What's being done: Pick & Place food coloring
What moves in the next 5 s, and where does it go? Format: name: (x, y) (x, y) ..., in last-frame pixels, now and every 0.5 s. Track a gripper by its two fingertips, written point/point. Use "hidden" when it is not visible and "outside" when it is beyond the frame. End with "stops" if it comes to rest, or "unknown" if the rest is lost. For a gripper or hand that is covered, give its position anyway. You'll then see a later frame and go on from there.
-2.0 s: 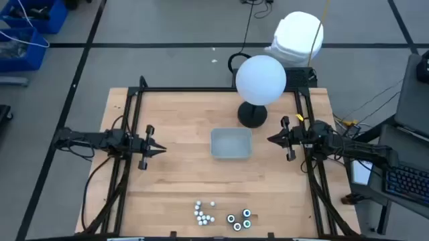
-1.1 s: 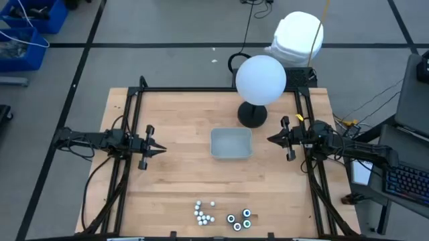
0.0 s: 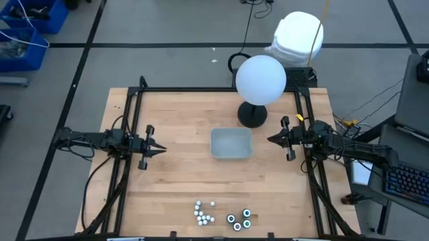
robot's right gripper: (266, 141)/(266, 141) (266, 141)/(266, 141) (266, 141)/(266, 141) (266, 141)/(266, 141) (267, 140)/(267, 140) (269, 137)/(269, 137) (265, 152)/(265, 149) (261, 180)/(260, 172) (261, 202)/(257, 190) (253, 211)/(248, 198) (253, 215)/(247, 201)

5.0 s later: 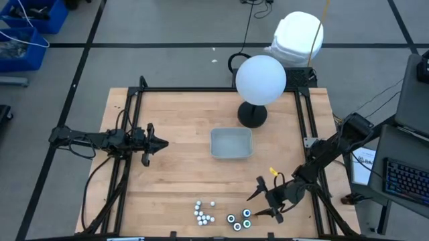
blue food coloring bottle: (246, 214) (246, 214) (246, 214) (246, 213) (245, 212) (248, 199) (243, 157) (230, 147) (218, 137) stops
robot's right gripper: (253, 215)/(247, 201) (250, 217)/(244, 204) (245, 220)/(239, 207) (245, 218)/(240, 208) (244, 216)/(241, 210) (246, 202)/(244, 196) (239, 157)/(239, 151) (213, 137)/(214, 131) (212, 134)/(213, 129) (213, 133)/(214, 128) (215, 131)/(217, 126)

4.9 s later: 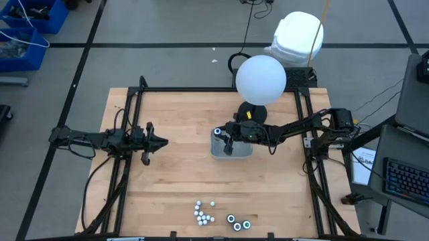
robot's right gripper: (214, 132)/(216, 128) (214, 133)/(215, 128) (213, 134)/(215, 129) (214, 135)/(215, 131) (213, 137)/(214, 132) (212, 136)/(214, 129) (223, 126)/(224, 118) (253, 147)/(252, 137) (256, 186)/(251, 175) (257, 221)/(248, 205) (248, 237)/(242, 219)

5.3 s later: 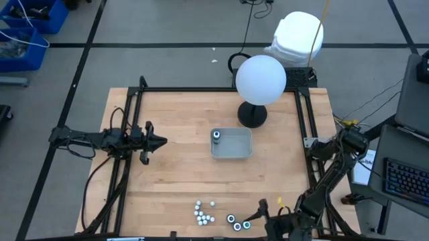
green food coloring bottle: (246, 224) (246, 224) (246, 224) (246, 224) (246, 224) (246, 224) (246, 224) (248, 214) (244, 183) (227, 151) (216, 143)
robot's right gripper: (249, 239)/(245, 221) outside/(248, 223) (251, 240)/(247, 222) (249, 235)/(246, 217) (249, 232)/(246, 215) (245, 231)/(243, 215) (245, 229)/(243, 218) (249, 223)/(248, 217) (247, 184)/(247, 178) (221, 145)/(222, 140) (214, 142)/(215, 137)

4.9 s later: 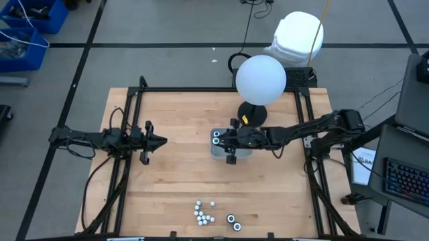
robot's left gripper: (168, 139)/(168, 141) (168, 139)/(168, 141) (168, 139)/(168, 141) (168, 137)/(168, 139) (168, 137)/(168, 139) (168, 137)/(168, 139) (168, 137)/(168, 139) (168, 137)/(168, 139) (168, 137)/(168, 139) (170, 142)/(170, 144) (185, 158)/(185, 158)
robot's right gripper: (215, 142)/(216, 137) (214, 142)/(215, 138) (217, 143)/(218, 139) (217, 143)/(218, 139) (214, 146)/(216, 142) (214, 147)/(216, 141) (214, 147)/(215, 140) (219, 143)/(221, 134) (246, 143)/(246, 140) (250, 146)/(250, 146) (251, 147)/(251, 147)

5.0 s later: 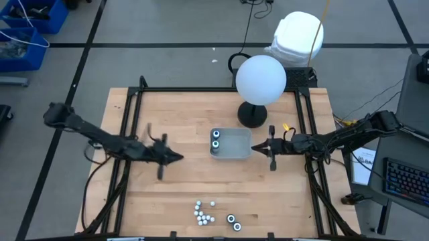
dark food coloring bottle: (231, 219) (231, 219) (231, 219) (231, 219) (231, 219) (231, 219) (231, 219) (231, 219) (231, 219) (231, 215) (232, 185)
robot's left gripper: (185, 158)/(185, 158) (220, 194)/(218, 202) (235, 207)/(230, 222) (236, 213)/(230, 228) (237, 212)/(232, 227) (236, 213)/(231, 228) (236, 211)/(231, 226) (237, 213)/(232, 225) (235, 217)/(232, 223) (235, 213)/(233, 219) (236, 180)/(236, 187)

